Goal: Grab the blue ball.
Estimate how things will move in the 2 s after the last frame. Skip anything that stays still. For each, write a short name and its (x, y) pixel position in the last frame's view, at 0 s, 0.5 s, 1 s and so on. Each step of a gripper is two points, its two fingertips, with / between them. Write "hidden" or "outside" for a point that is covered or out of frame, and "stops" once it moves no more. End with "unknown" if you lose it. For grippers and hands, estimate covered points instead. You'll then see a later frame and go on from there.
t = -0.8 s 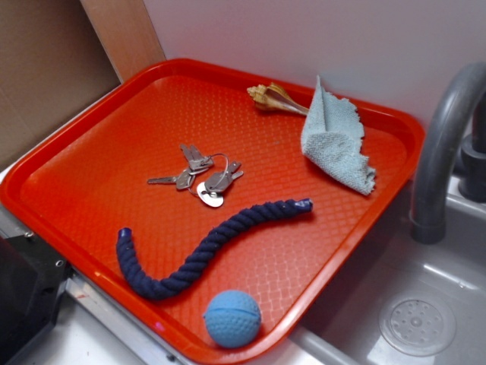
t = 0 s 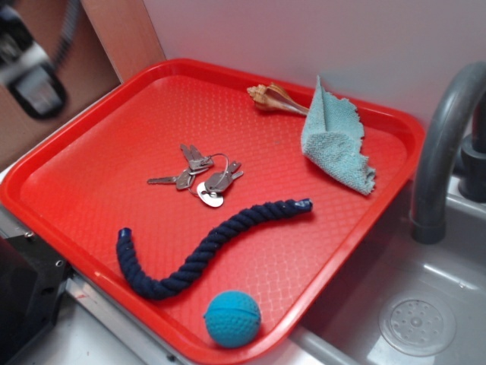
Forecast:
blue dimpled ball: (232, 319) (232, 319) (232, 319) (213, 289) (194, 259)
black robot gripper: (49, 113)/(0, 163) (137, 207)/(106, 278) (192, 271)/(170, 352) (194, 254)/(171, 327) (197, 237)/(173, 301)

